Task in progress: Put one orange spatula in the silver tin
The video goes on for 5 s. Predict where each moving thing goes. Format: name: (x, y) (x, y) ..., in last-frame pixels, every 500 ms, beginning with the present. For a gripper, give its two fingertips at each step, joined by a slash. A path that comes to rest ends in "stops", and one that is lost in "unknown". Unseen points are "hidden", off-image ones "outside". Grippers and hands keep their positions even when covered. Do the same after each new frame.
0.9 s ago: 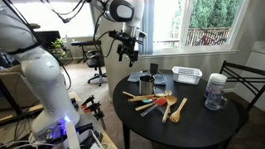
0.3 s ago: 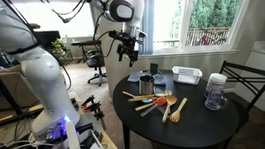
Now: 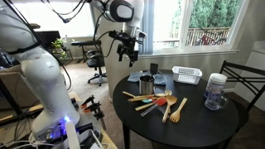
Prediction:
gripper: (130, 67)/(121, 62) (142, 75)/(135, 70) (151, 81)/(145, 75) (159, 83)/(153, 78) (162, 85)/(157, 80) (161, 87)/(156, 82) (158, 102)/(154, 95) (160, 107)/(155, 100) (159, 108)/(154, 101) (159, 110)/(152, 103) (159, 111)/(151, 105)

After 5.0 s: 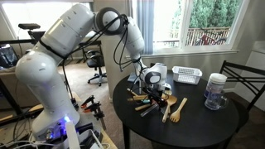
orange spatula with clear handle: (155, 106) (155, 105) (158, 103) (162, 101) (164, 96) (161, 83) (160, 73) (158, 67) (156, 64) (154, 61) (153, 69)
gripper: (159, 111)/(151, 105) (158, 111)/(152, 106) (156, 110)/(153, 109) (159, 107)/(157, 105) (166, 98)/(164, 97) (162, 84)/(160, 83) (162, 73)/(160, 73) (158, 70)/(156, 70) (153, 70)/(151, 69) (155, 62)/(153, 61) (154, 62)/(152, 61)

